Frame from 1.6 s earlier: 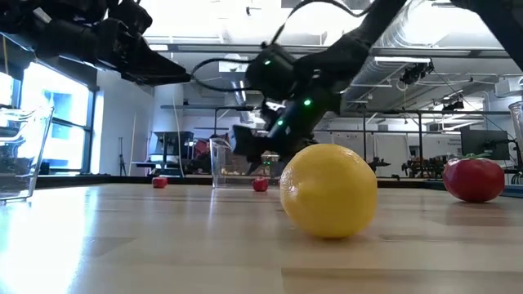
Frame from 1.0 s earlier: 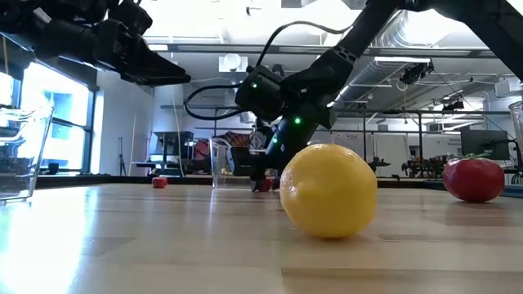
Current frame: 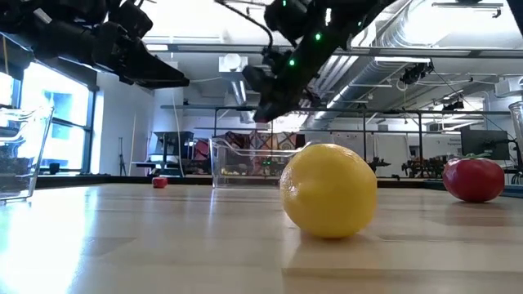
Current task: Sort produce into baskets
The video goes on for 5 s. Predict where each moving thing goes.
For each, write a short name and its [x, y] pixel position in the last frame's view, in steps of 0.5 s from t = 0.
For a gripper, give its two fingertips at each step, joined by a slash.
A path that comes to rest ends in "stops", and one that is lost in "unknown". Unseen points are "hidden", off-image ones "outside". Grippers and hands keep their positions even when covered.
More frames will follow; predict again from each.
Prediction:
small red strawberry: hidden hidden [267, 162] [274, 177] [275, 181] stops
robot's right gripper: [258, 121]/[263, 122] [262, 139]/[267, 140] [268, 166]/[273, 166] [271, 173]/[281, 174] [274, 163]/[279, 162] [260, 141]/[260, 141] [280, 121]/[280, 121] [363, 127]/[363, 127] [451, 147]/[457, 143] [477, 149]/[478, 142] [480, 154]/[473, 149]

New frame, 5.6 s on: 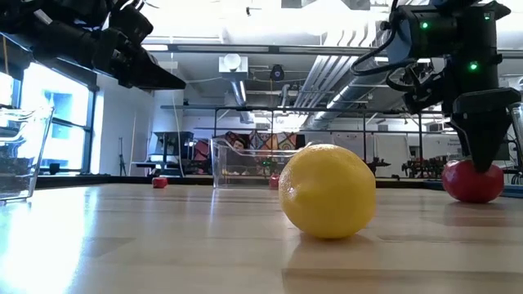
red tomato: [473, 180] [464, 180] [444, 176] [443, 177] [441, 178] [429, 173] [370, 147] [312, 122] [270, 72] [257, 46] [257, 36]
robot's left gripper: [185, 85]/[185, 85] [185, 85]/[185, 85] [185, 85]/[185, 85] [185, 85]/[185, 85] [185, 85]/[185, 85] [185, 85]/[185, 85] [185, 85]/[185, 85] [185, 85]/[185, 84] [196, 61]/[193, 60] [215, 41]/[214, 46] [230, 29]/[235, 41]
robot's right gripper: [487, 180]/[479, 173] [474, 174]/[468, 169] [431, 149]/[429, 149] [432, 146]/[431, 148] [429, 162]/[427, 154] [440, 183]/[438, 169] [437, 181]/[436, 171] [328, 129]/[334, 135] [261, 56]/[267, 73] [255, 32]/[261, 55] [253, 21]/[259, 48]

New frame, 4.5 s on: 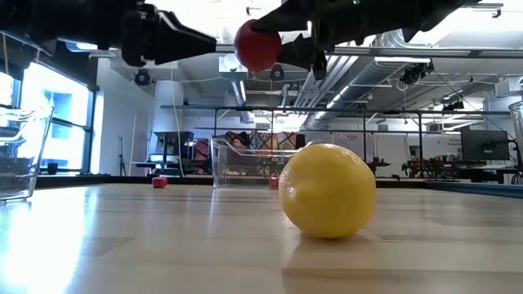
red tomato: [257, 46] [257, 36] [256, 33] [254, 25] [248, 6] hidden hidden hidden hidden [251, 0] [252, 0]
robot's left gripper: [215, 41]/[214, 46] [230, 29]/[235, 41] [231, 28]/[238, 37] [225, 44]/[230, 55] [220, 32]/[220, 33] outside/[232, 0] outside outside outside outside outside
robot's right gripper: [255, 32]/[261, 55] [253, 21]/[259, 48] [253, 18]/[259, 45] [253, 18]/[260, 41] outside/[252, 9] outside outside outside outside outside/[257, 0] outside/[259, 0]

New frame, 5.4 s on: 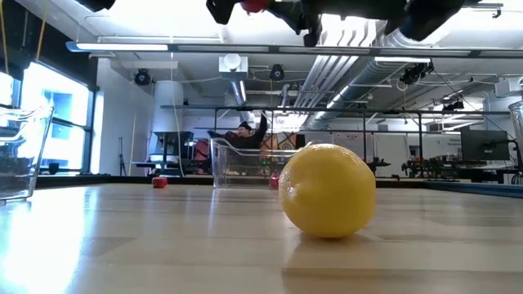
red tomato: [254, 1] [253, 3] [244, 25] [194, 41] [121, 67] [0, 113] hidden hidden [0, 166] hidden hidden
robot's left gripper: outside outside [240, 6]/[246, 24] [211, 26]/[212, 38] [117, 32]/[98, 26] outside outside outside [15, 68]/outside [122, 74]/[119, 72] [162, 112]/[163, 112]
robot's right gripper: outside/[262, 0] outside/[276, 7] [287, 24]/[295, 41] [286, 44]/[292, 53] [286, 45]/[292, 54] [287, 48]/[293, 57] [287, 48]/[293, 57] [287, 48]/[293, 57] [288, 47]/[294, 55] [276, 80]/[282, 85] [276, 83]/[282, 88]

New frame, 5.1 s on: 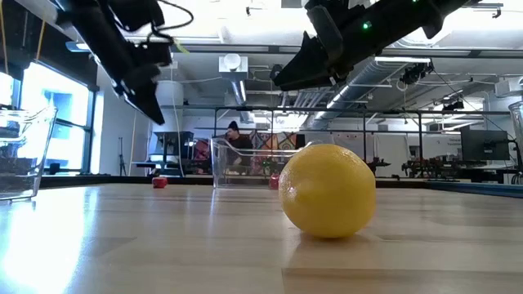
small red strawberry: [159, 182] [159, 182] [159, 182] [160, 182] [167, 172] [201, 108] [221, 129] [240, 150] [242, 166] [239, 181] [239, 181]
robot's left gripper: [162, 122]/[163, 122] [163, 155]/[172, 159] [156, 178]/[167, 182] [158, 184]/[166, 187] [166, 176]/[168, 177] [200, 113]/[202, 113] [237, 124]/[238, 124] [247, 152]/[249, 152] [246, 157]/[248, 157] [240, 160]/[243, 159] [263, 129]/[264, 129]
robot's right gripper: [276, 83]/[282, 88] [276, 84]/[282, 89] [276, 84]/[282, 89] [276, 85]/[282, 90] [278, 88]/[284, 92] [280, 87]/[285, 91] [288, 84]/[293, 88] [290, 86]/[295, 90] stops

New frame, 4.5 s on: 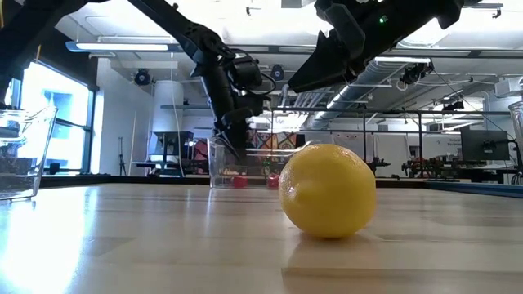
yellow lemon: [327, 191] [327, 191] [327, 191] [327, 191] [327, 191] [324, 191] [319, 191] [315, 190] hidden hidden hidden
robot's left gripper: [240, 160]/[243, 159] [263, 129]/[264, 129] [268, 115]/[268, 115] [224, 100]/[224, 100] [203, 101]/[203, 101] [202, 103]/[202, 103] [199, 108]/[199, 108] stops
robot's right gripper: [290, 86]/[295, 91] [292, 90]/[297, 94] [294, 86]/[299, 90] [294, 105]/[290, 109] [328, 83]/[311, 104] [351, 122]/[307, 121] [374, 145]/[300, 134] [342, 200]/[280, 180] [351, 186]/[307, 180] [407, 38]/[379, 58] outside

